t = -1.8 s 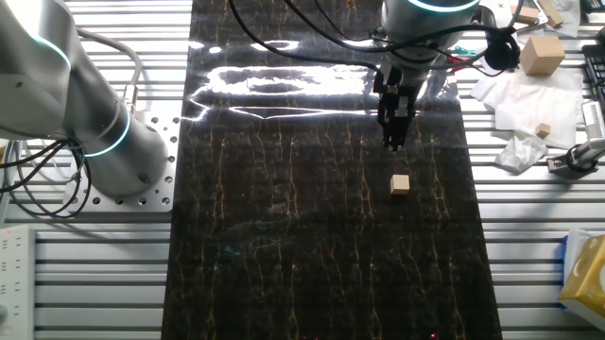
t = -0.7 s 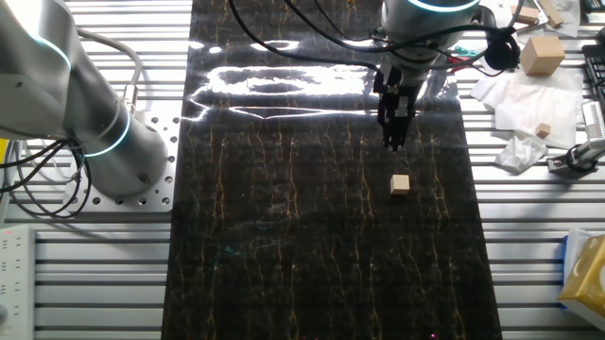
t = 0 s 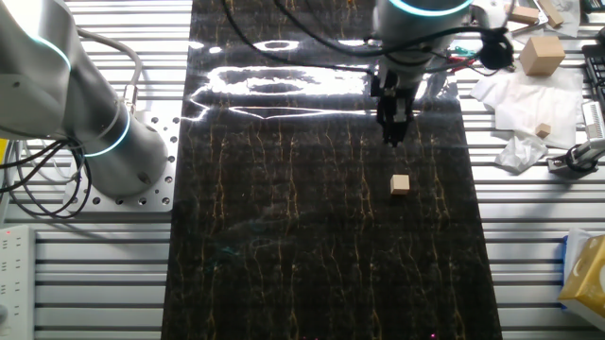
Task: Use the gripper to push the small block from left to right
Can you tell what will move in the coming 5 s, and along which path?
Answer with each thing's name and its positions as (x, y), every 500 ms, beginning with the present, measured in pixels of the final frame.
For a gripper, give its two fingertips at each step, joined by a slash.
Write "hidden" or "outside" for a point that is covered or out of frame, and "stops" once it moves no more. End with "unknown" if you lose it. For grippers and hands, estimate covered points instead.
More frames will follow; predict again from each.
gripper: (381, 101)/(388, 142) (383, 116)/(386, 130) (388, 123)/(388, 123) (388, 122)/(388, 122) (390, 121)/(390, 121) (393, 120)/(393, 120) (393, 119)/(393, 119) (391, 112)/(394, 126) (393, 103)/(398, 131) (393, 92)/(403, 140) (397, 97)/(409, 148)

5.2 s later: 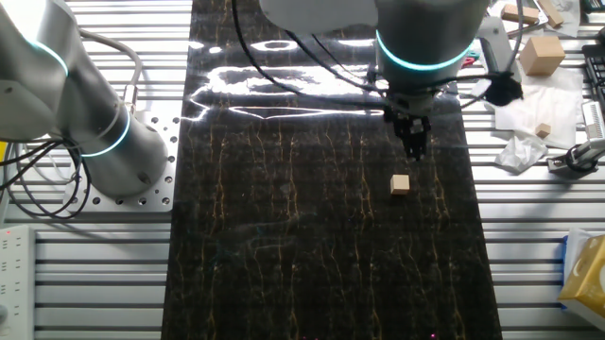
gripper: (396, 100)/(409, 150) (403, 101)/(416, 151) (408, 101)/(421, 151) (408, 103)/(421, 153) (405, 102)/(421, 149) (406, 103)/(423, 149) (407, 120)/(424, 167) (405, 131)/(420, 174) (405, 139)/(418, 176) (405, 142)/(418, 179) (404, 144)/(416, 181)

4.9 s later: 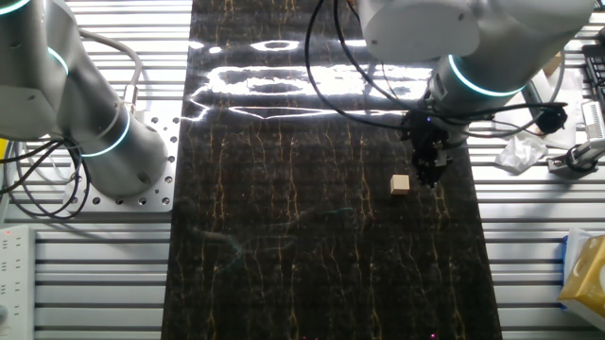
gripper: (405, 144)/(417, 180) (404, 146)/(415, 183) (403, 150)/(414, 187) (401, 152)/(412, 189) (400, 154)/(411, 190) (399, 155)/(410, 191) stops

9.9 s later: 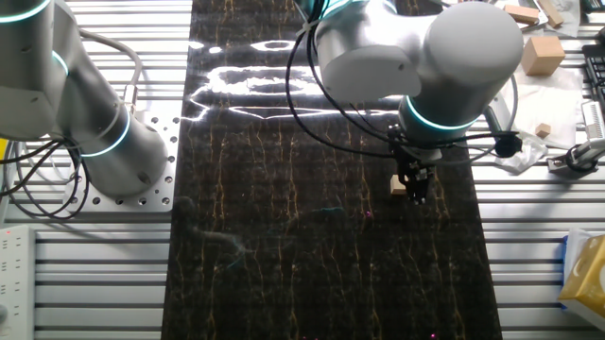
gripper: (394, 153)/(409, 197) (395, 153)/(408, 198) (395, 153)/(405, 199) (392, 154)/(402, 199) (393, 154)/(401, 200) (396, 150)/(401, 196) (396, 147)/(401, 193) (397, 145)/(401, 191) (397, 144)/(401, 189) stops

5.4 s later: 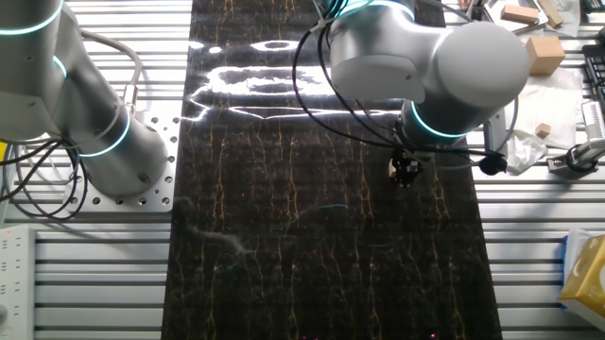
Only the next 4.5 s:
small wooden block: (398, 168) (398, 164) (397, 159) (397, 154) (398, 149) (399, 143) (399, 139) (400, 136) stops
gripper: (397, 140)/(399, 176) (398, 135)/(398, 171) (399, 131)/(398, 166) (400, 126)/(399, 161) (402, 119)/(399, 154) (404, 114)/(400, 149) (407, 110)/(402, 145) (408, 107)/(403, 142) stops

